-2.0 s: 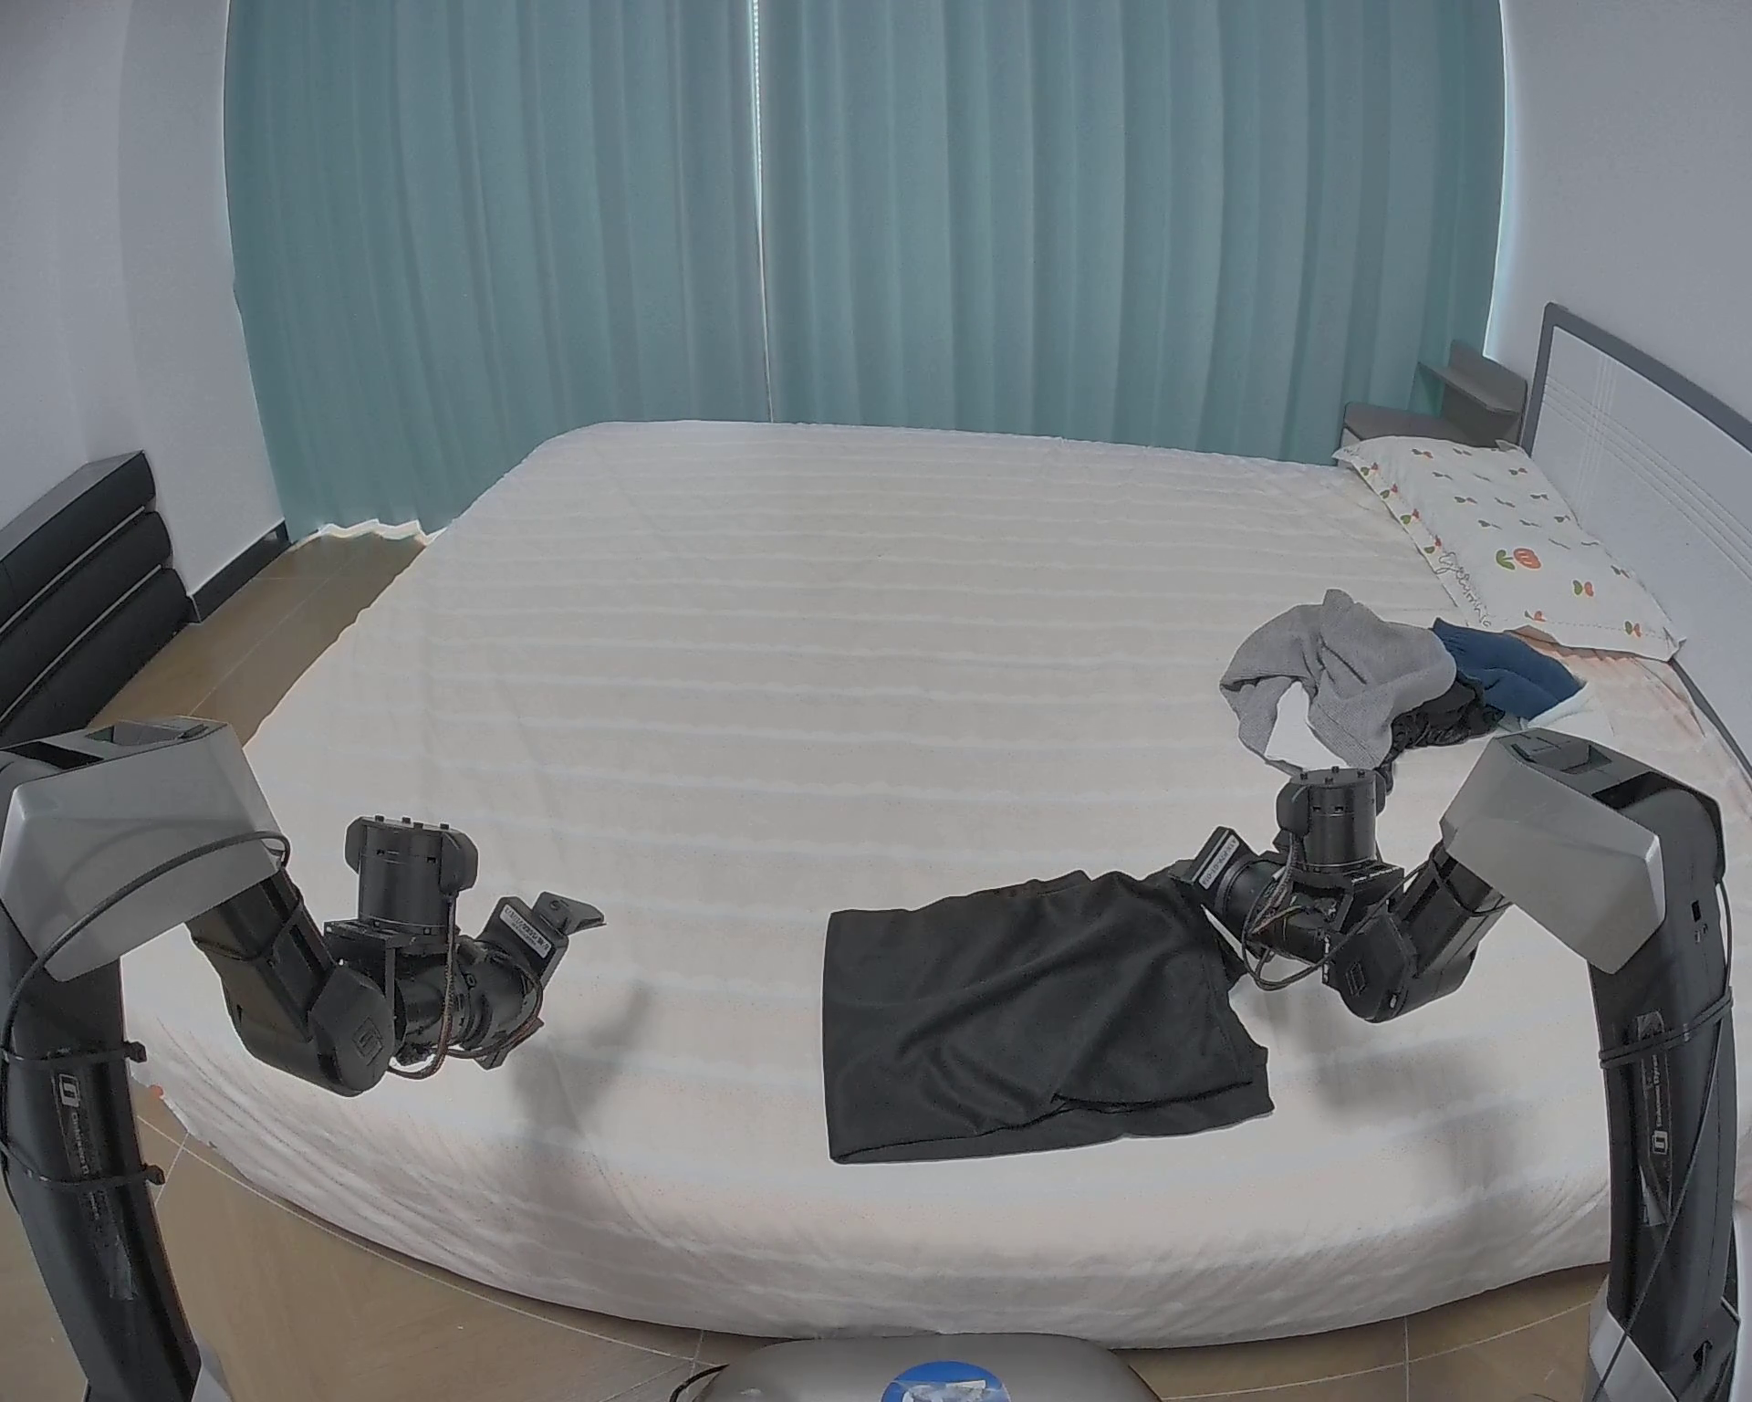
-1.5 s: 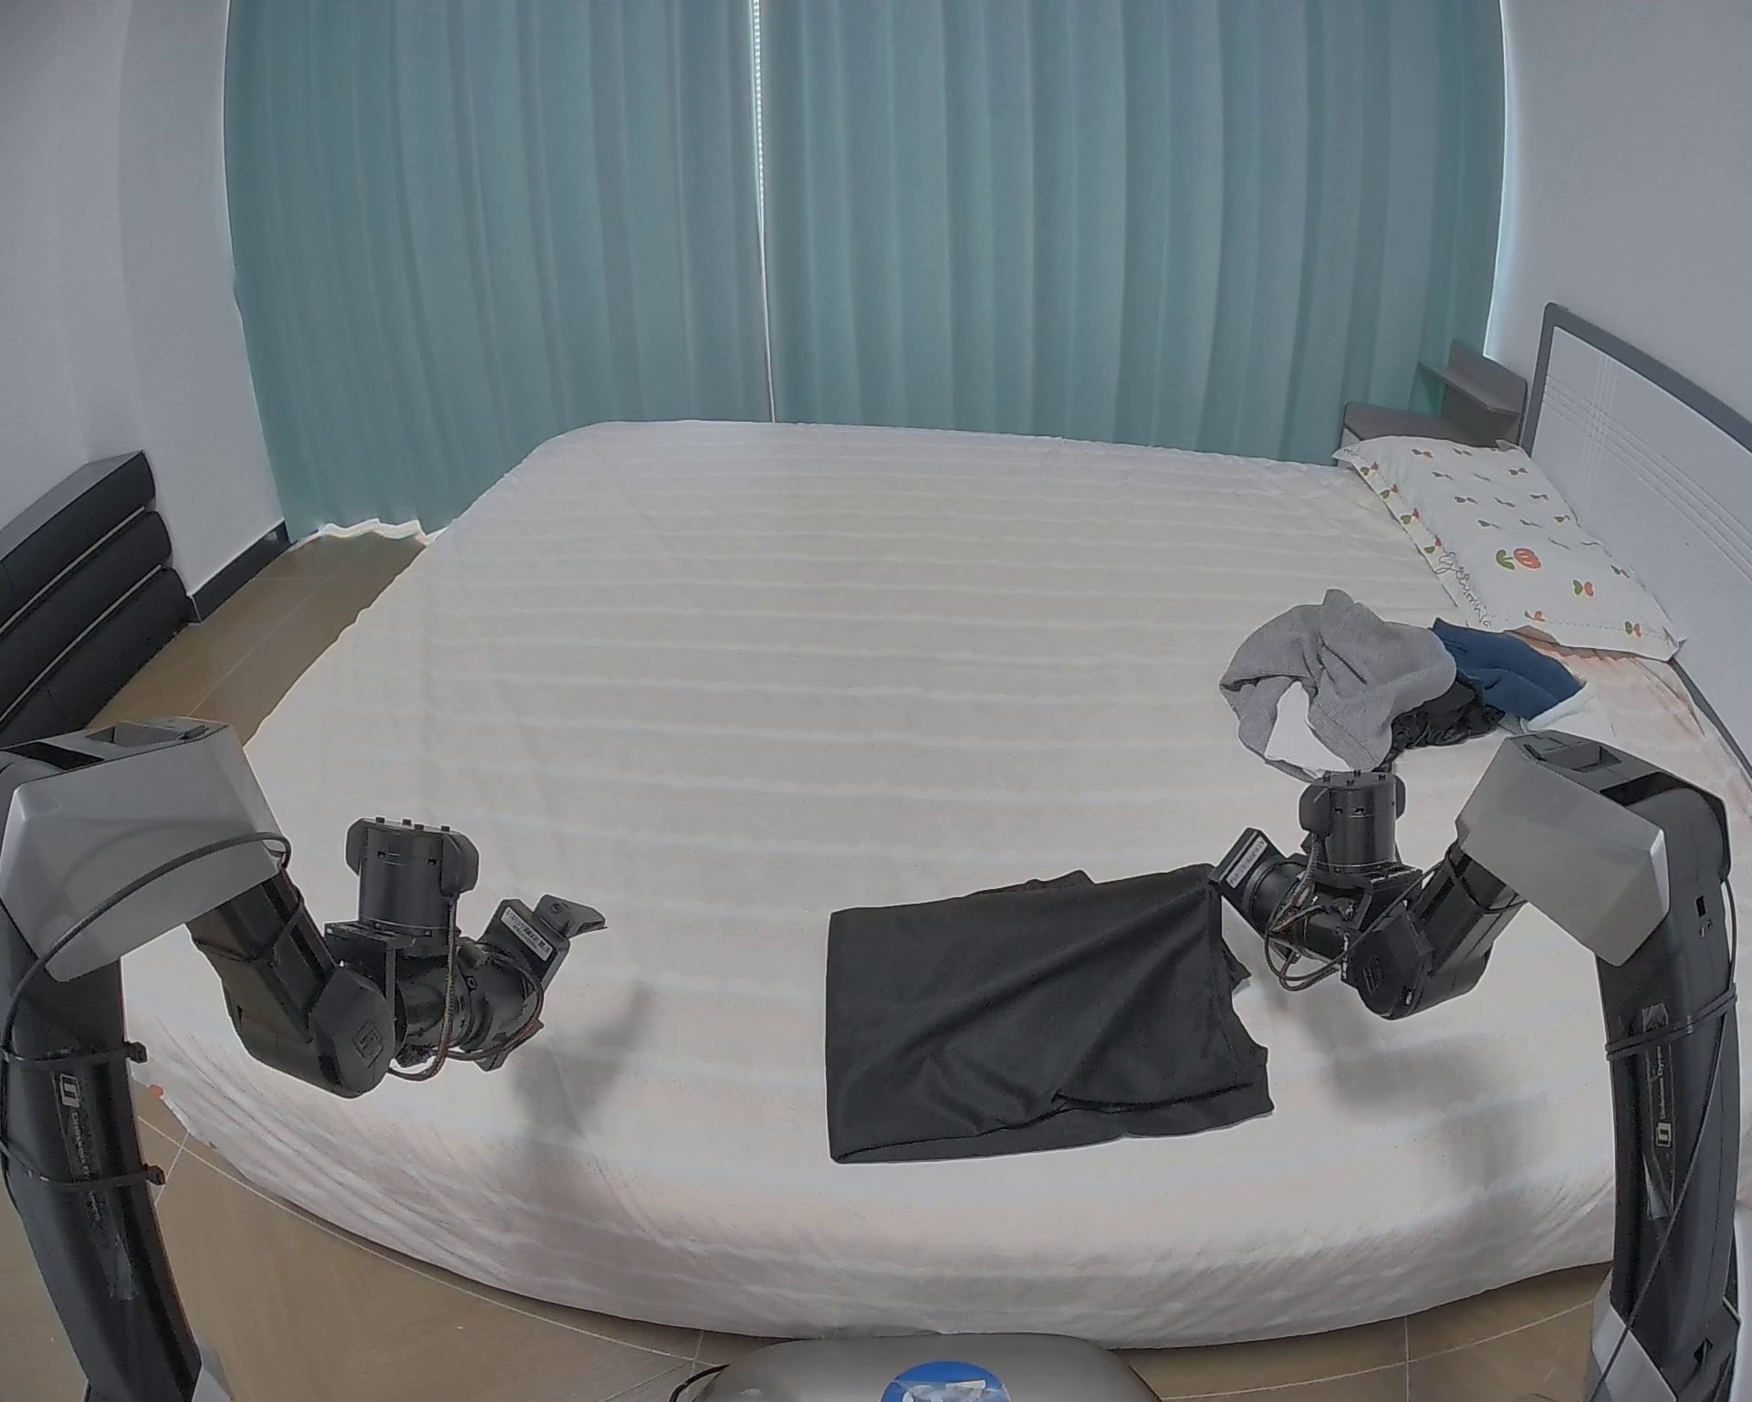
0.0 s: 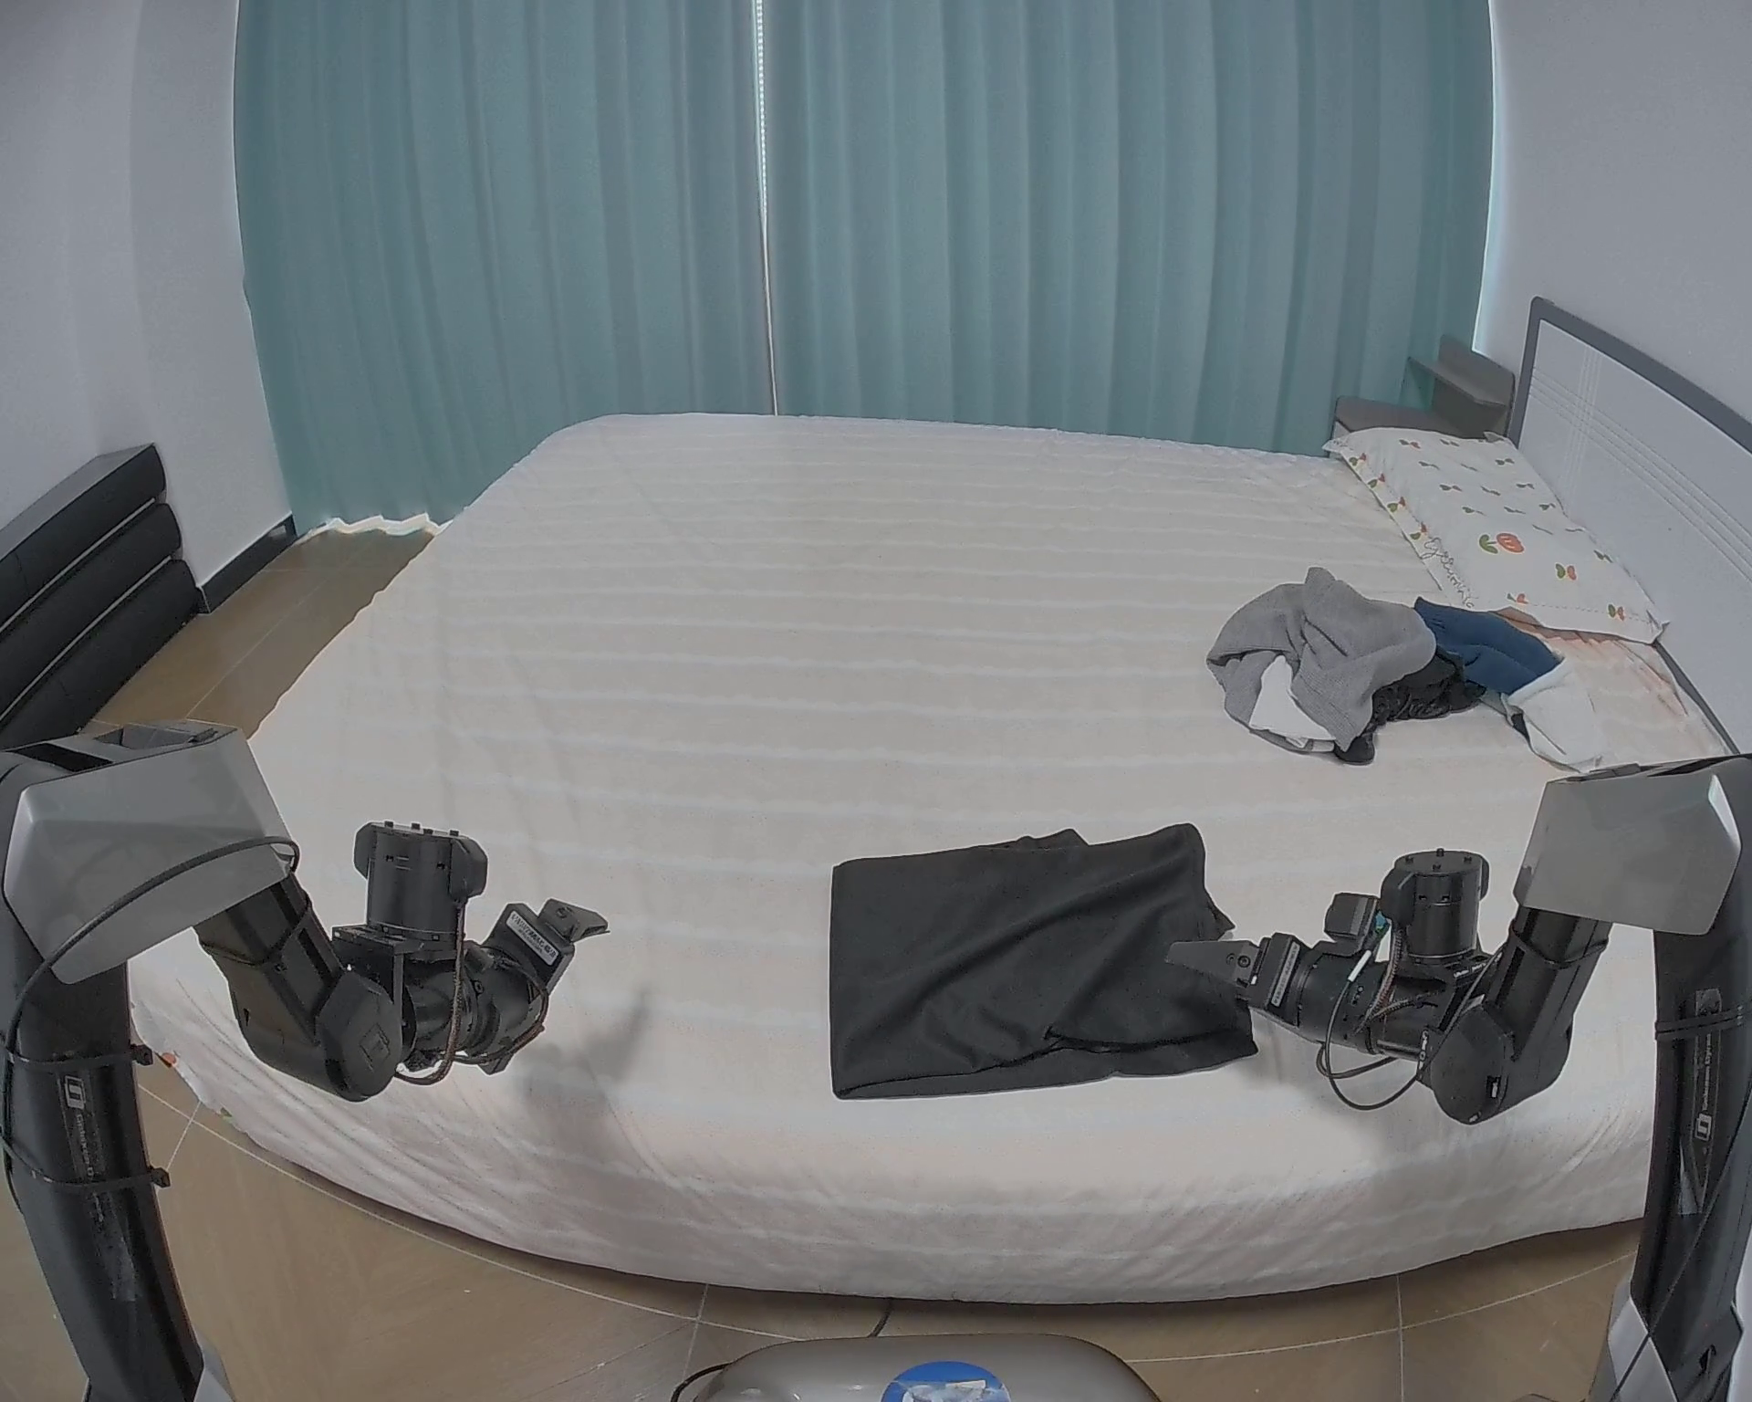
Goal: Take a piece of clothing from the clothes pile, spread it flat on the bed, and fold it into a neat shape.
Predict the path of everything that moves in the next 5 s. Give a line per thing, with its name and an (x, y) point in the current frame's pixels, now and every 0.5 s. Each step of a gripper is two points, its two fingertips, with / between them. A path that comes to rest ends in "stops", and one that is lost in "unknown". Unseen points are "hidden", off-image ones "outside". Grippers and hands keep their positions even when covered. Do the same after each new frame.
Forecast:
black trousers: (1035, 967) (1035, 967) (1036, 967) (1041, 977) (1046, 1013) (1051, 1046) (1054, 1062) stops
robot's right gripper: (1178, 938)/(1242, 976) (1208, 979)/(1222, 985) (1252, 991)/(1255, 992) (1265, 1003)/(1269, 1004) (1232, 918)/(1291, 962) (1194, 879)/(1254, 928) (1188, 859)/(1241, 918) (1213, 893)/(1216, 896) (1228, 888)/(1230, 892) (1235, 886)/(1238, 889) (1217, 869)/(1259, 918)

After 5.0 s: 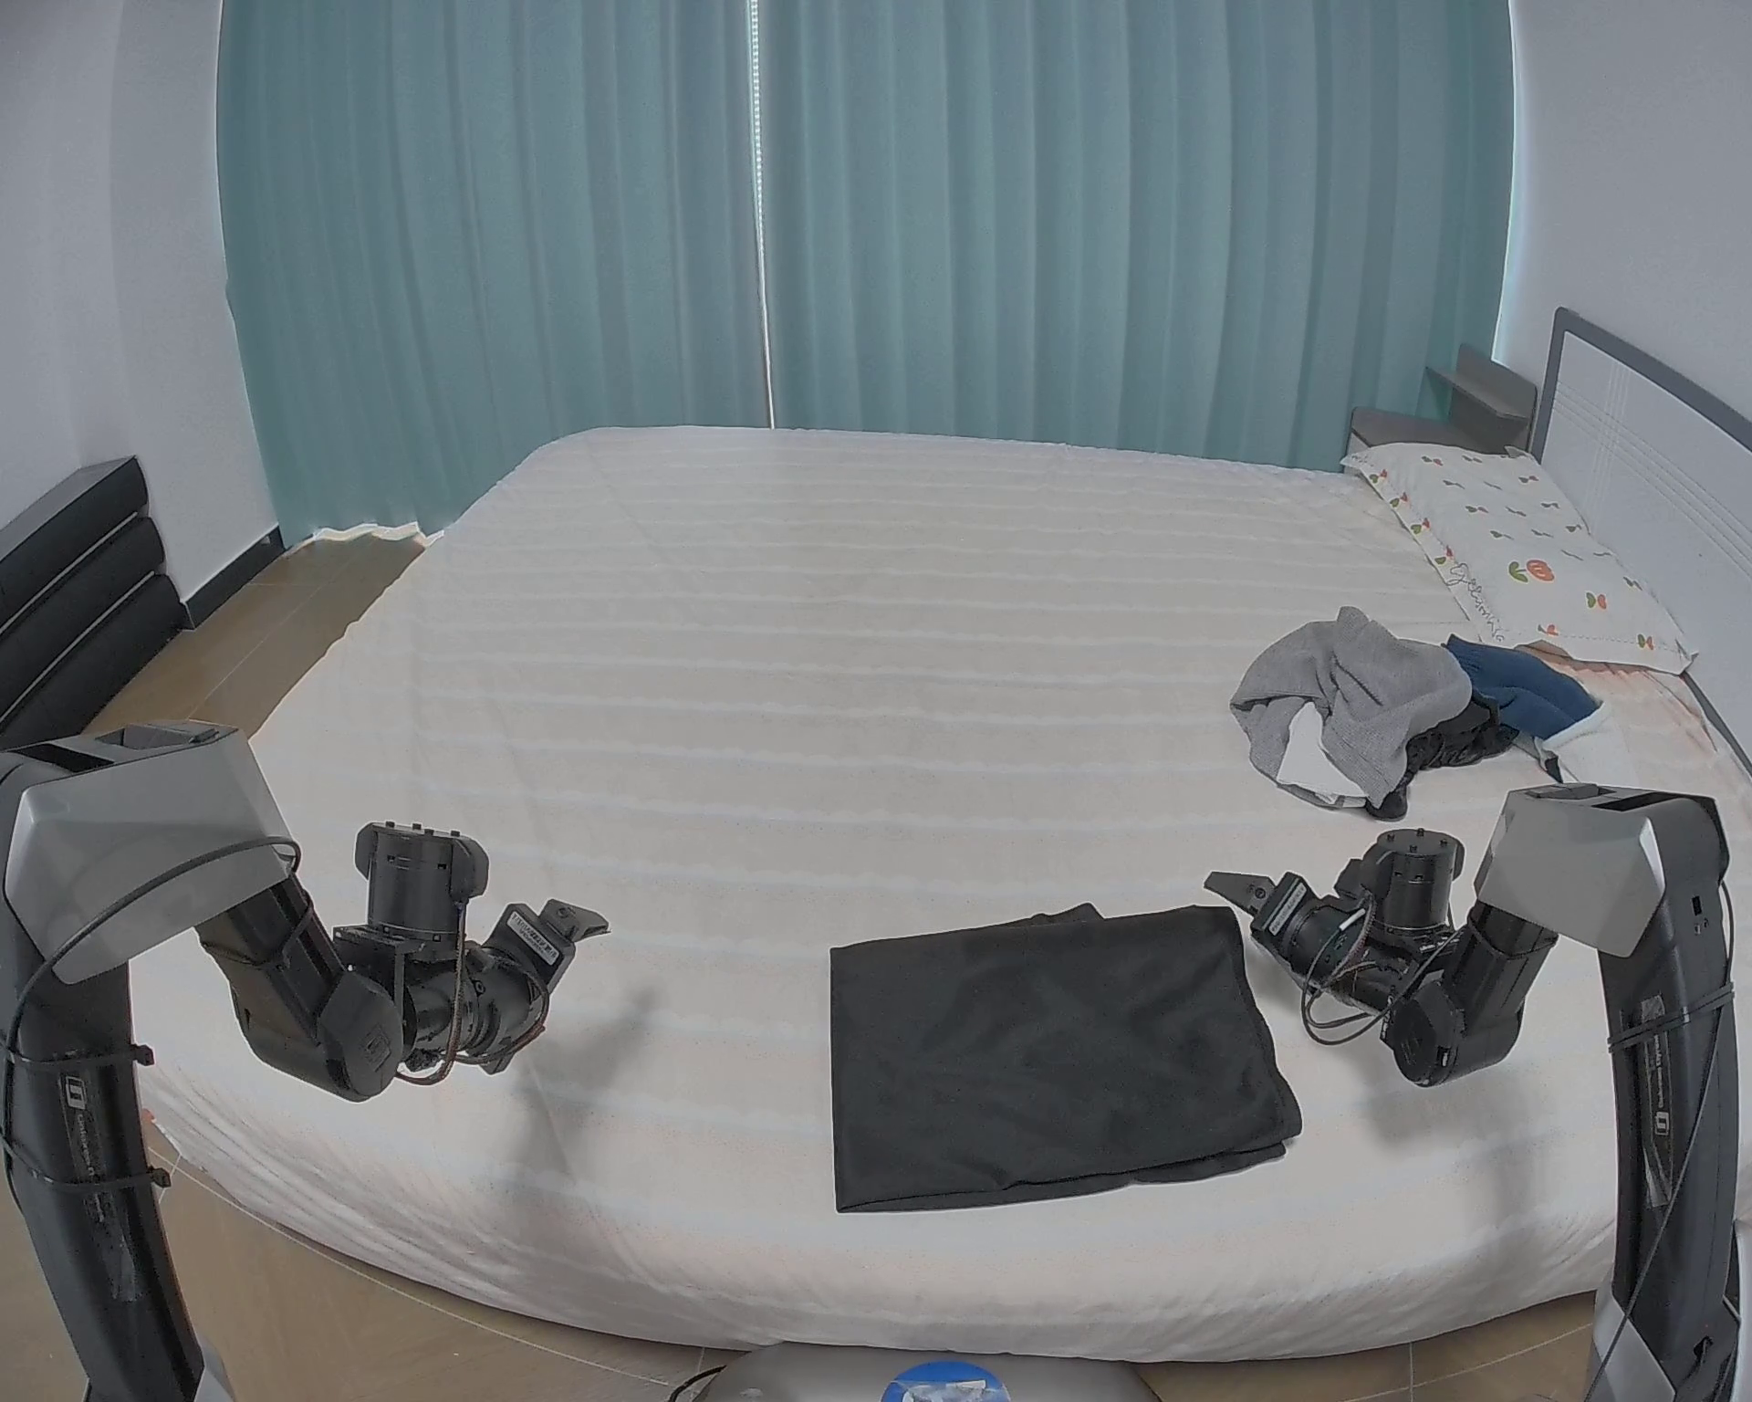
black trousers: (1054, 1060) (1051, 1041) (1043, 998) (1042, 980) (1043, 980) (1043, 980) (1024, 982) (971, 983) (937, 994) stops
robot's left gripper: (540, 1025)/(602, 928) (540, 1024)/(602, 927) (540, 1026)/(601, 929) (540, 1026)/(601, 930) (540, 1026)/(602, 930) (540, 1025)/(602, 928) (555, 1009)/(617, 911) (569, 1004)/(632, 907) (576, 1014)/(642, 919) (630, 993)/(718, 928) (689, 1006)/(782, 953)
robot's right gripper: (1217, 869)/(1259, 918) (1225, 956)/(1291, 994) (1228, 1002)/(1300, 1026) (1268, 1024)/(1272, 1025) (1280, 1036)/(1284, 1037) (1253, 1009)/(1313, 1026) (1259, 902)/(1309, 968) (1256, 893)/(1299, 964) stops

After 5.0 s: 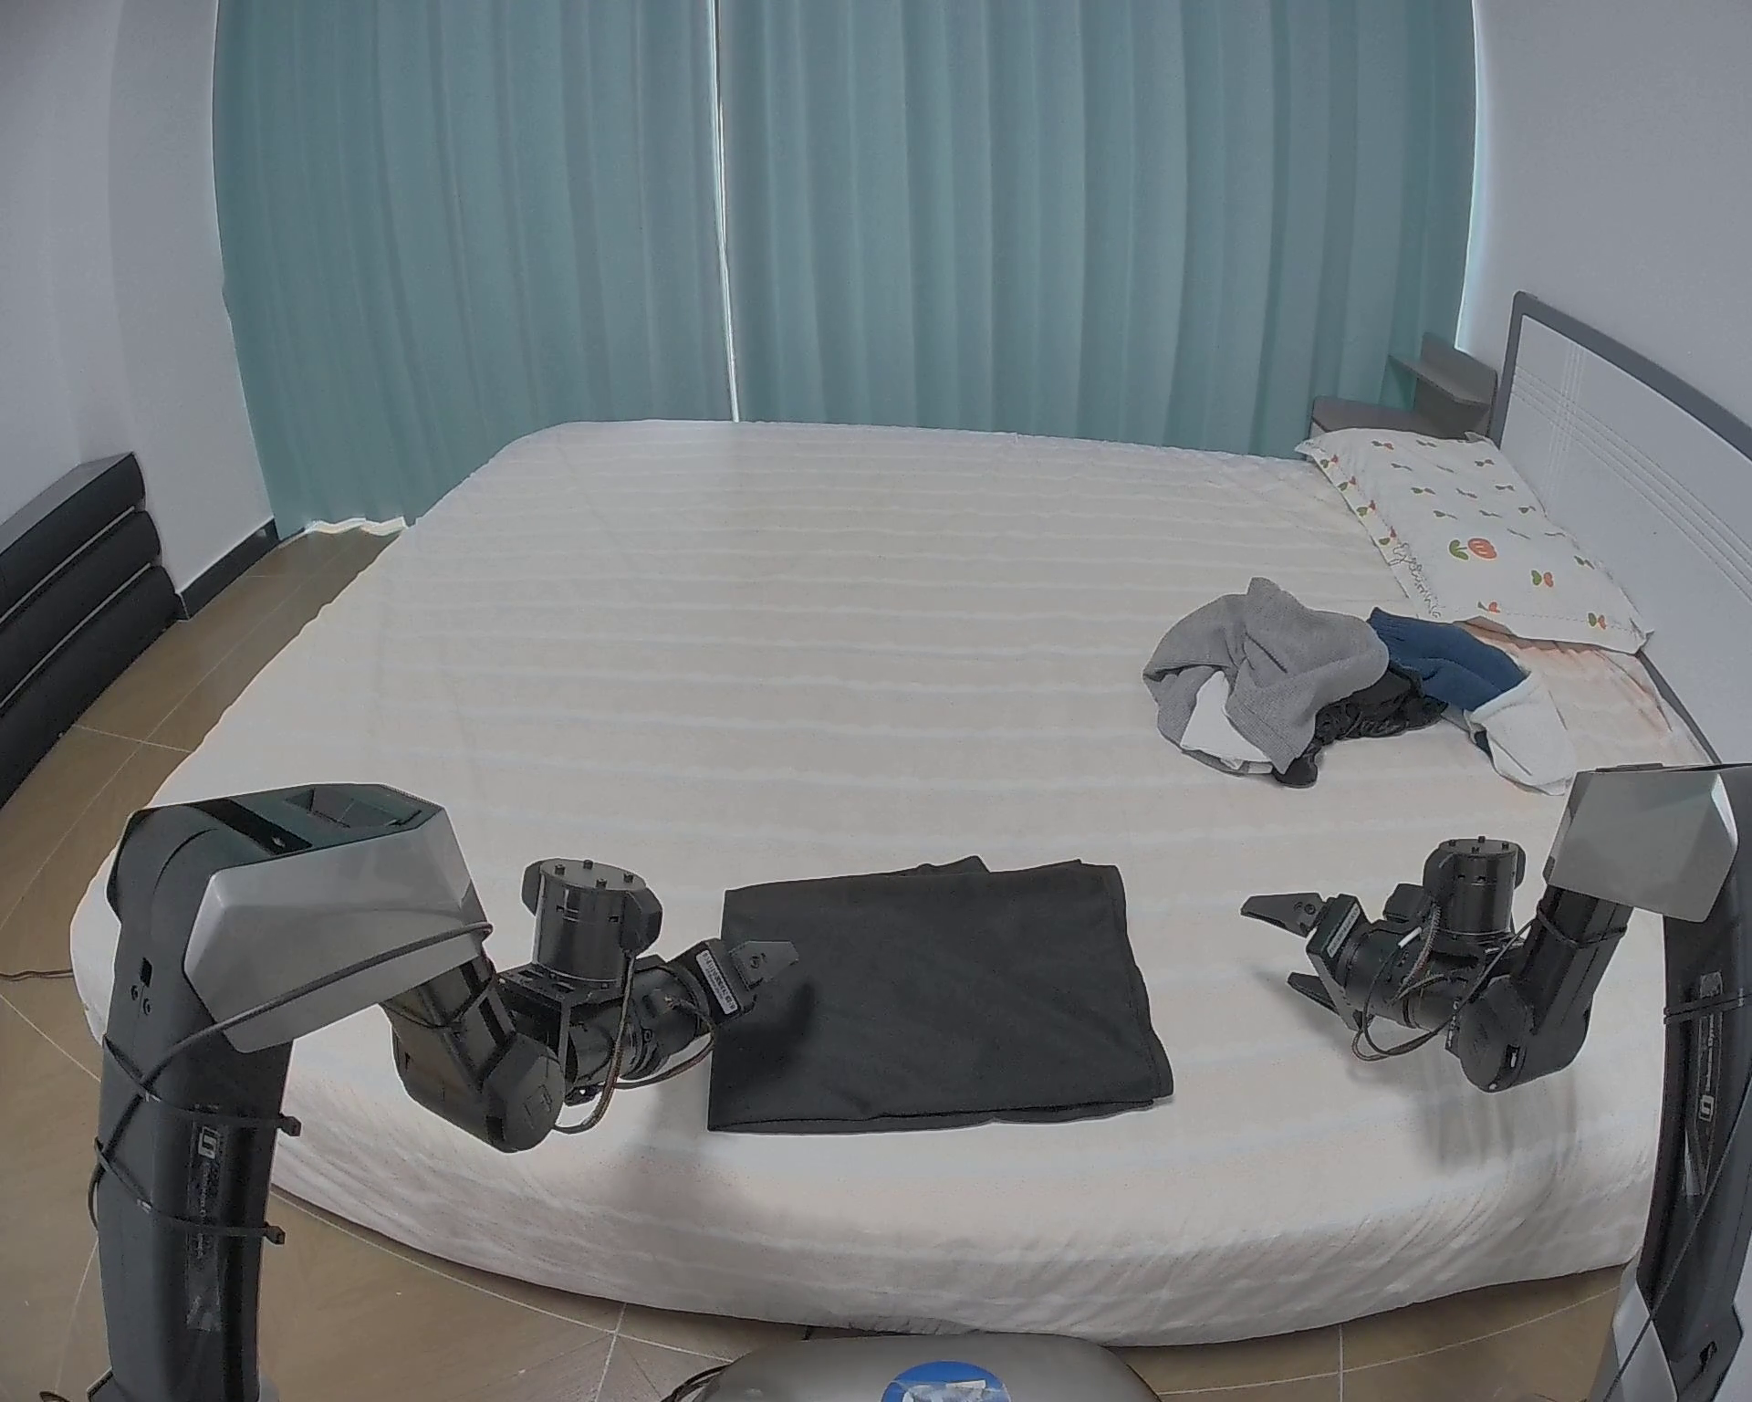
robot's left gripper: (689, 1006)/(782, 953) (700, 1012)/(796, 965) (709, 1009)/(795, 967) (738, 982)/(744, 979) (732, 979)/(738, 976) (726, 977)/(732, 974) (721, 973)/(727, 969) (717, 972)/(724, 969) (723, 975)/(729, 971) (724, 981)/(730, 978) (728, 994)/(735, 991)
robot's right gripper: (1251, 896)/(1294, 966) (1248, 897)/(1292, 967) (1248, 898)/(1292, 968) (1248, 898)/(1292, 968) (1248, 899)/(1292, 969) (1232, 900)/(1278, 970) (1202, 908)/(1252, 977) (1176, 906)/(1227, 980) (1160, 898)/(1212, 973) stops

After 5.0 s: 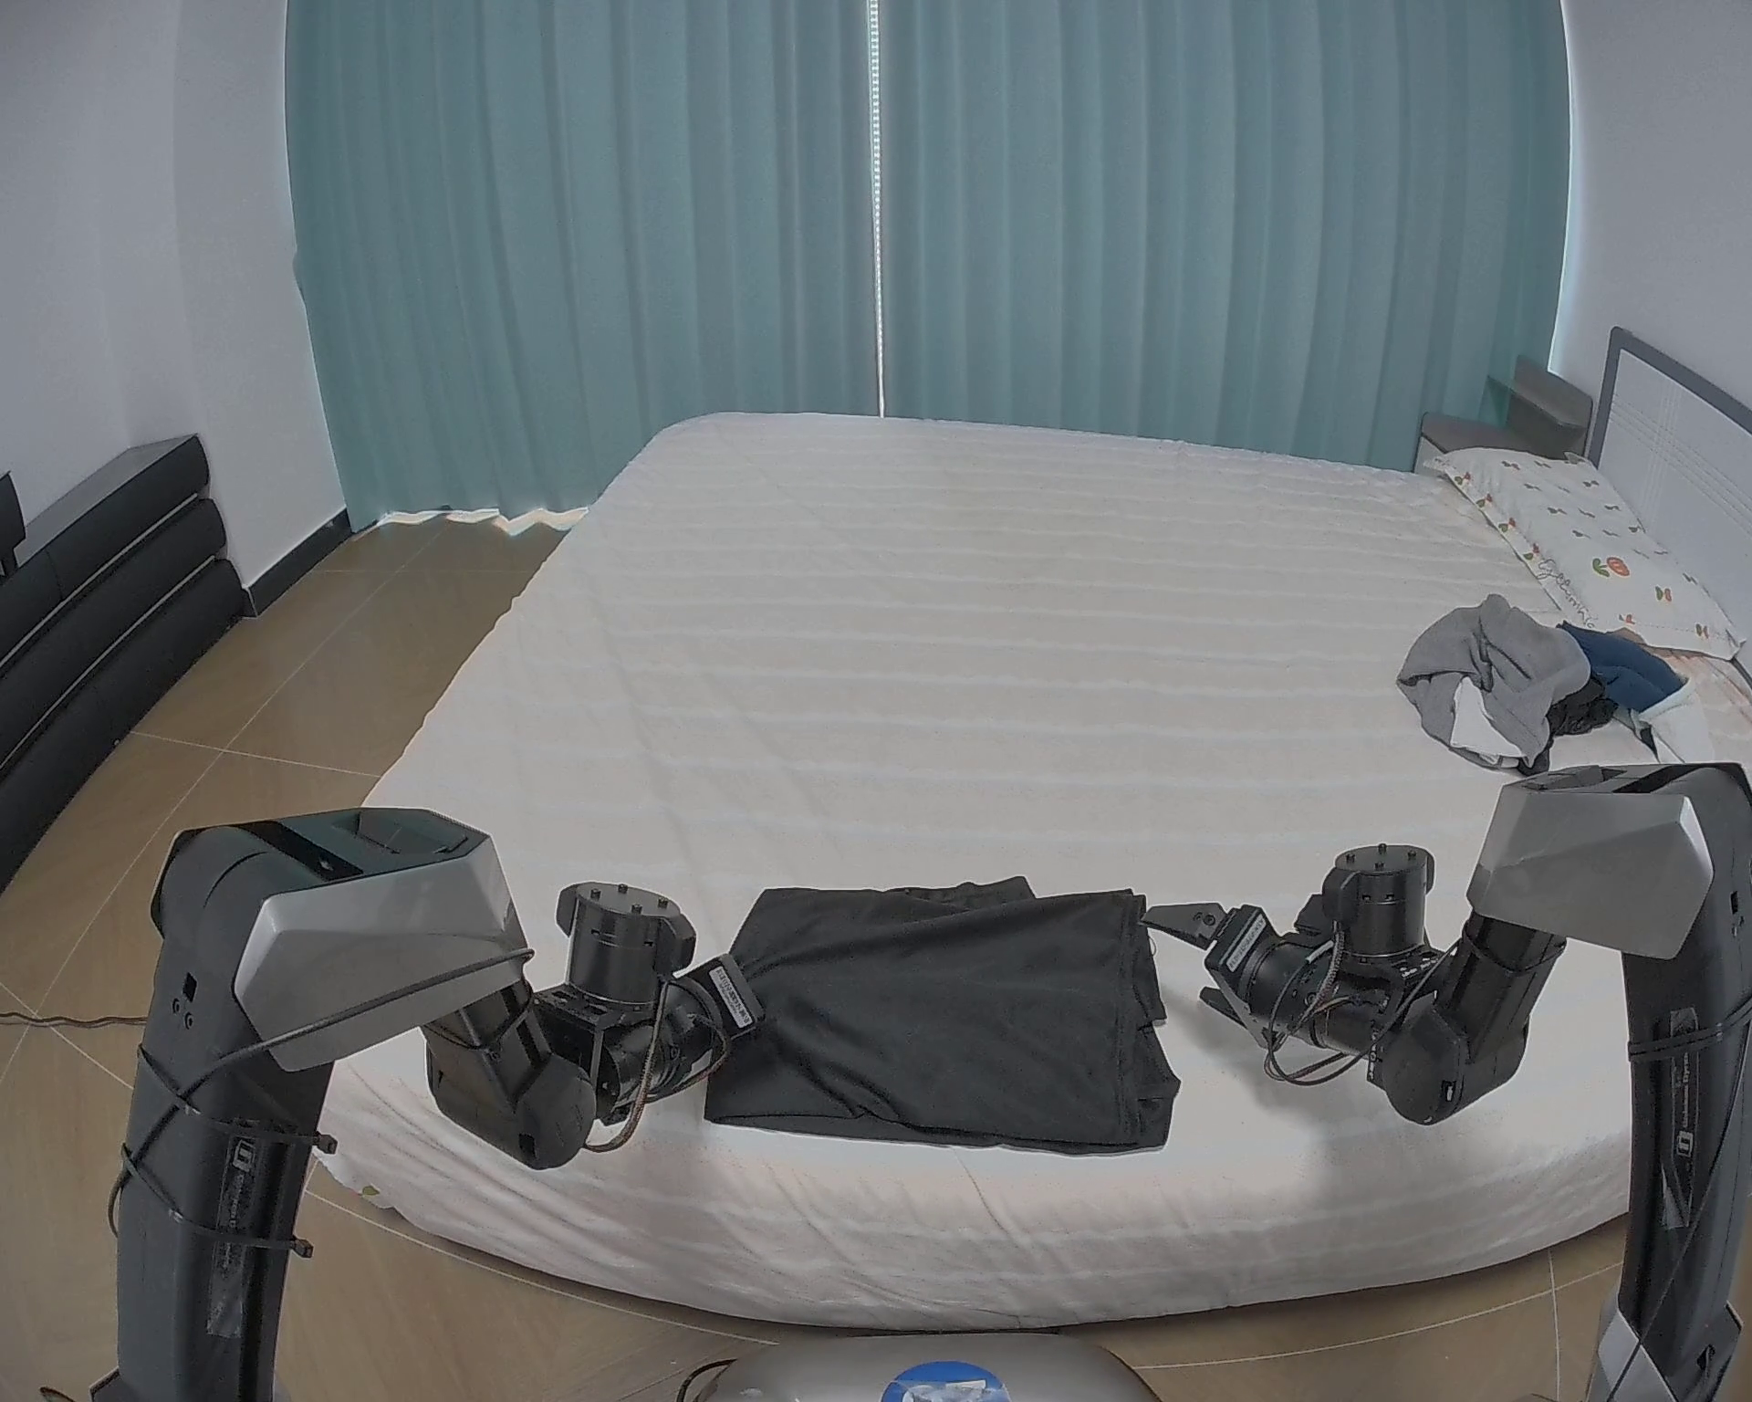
robot's left gripper: (728, 994)/(735, 991) (682, 1019)/(776, 963) (671, 1019)/(762, 955) (581, 929)/(689, 878) (433, 833)/(559, 781) (208, 821)/(340, 781) outside/(50, 927) outside outside/(8, 1094) (26, 1132)/(145, 1182) (78, 1152)/(200, 1229)
robot's right gripper: (1154, 904)/(1207, 979) (1151, 904)/(1204, 978) (1153, 907)/(1207, 981) (1159, 874)/(1235, 938) (1320, 821)/(1410, 863) (1579, 876)/(1656, 875) (1728, 1021)/outside outside (1681, 1145)/outside (1638, 1187)/(1737, 1111) (1640, 1184)/(1735, 1115)

